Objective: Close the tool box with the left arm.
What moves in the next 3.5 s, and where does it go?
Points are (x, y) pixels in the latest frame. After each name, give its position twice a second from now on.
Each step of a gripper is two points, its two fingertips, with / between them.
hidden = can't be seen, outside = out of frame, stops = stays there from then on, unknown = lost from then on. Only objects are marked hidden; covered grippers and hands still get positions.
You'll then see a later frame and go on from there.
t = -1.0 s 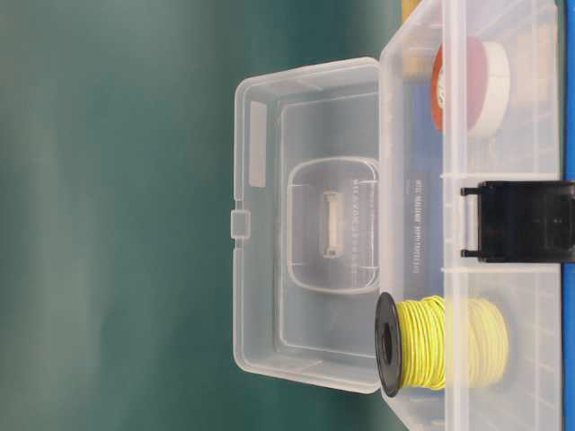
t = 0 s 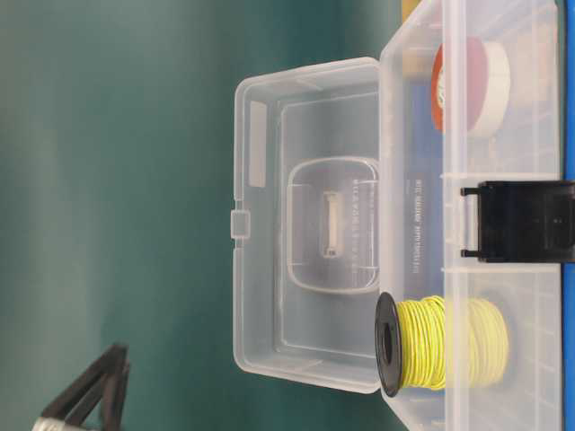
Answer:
clear plastic toolbox lid: (307, 224) (307, 224) (307, 224) (303, 221) (299, 218) (295, 216) (331, 215) (367, 215)
black robot gripper: (121, 346)/(128, 363) (199, 278)/(203, 284) (254, 271)/(255, 276) (252, 296)/(256, 306) (251, 321)/(257, 336) (249, 347)/(258, 366) outside outside

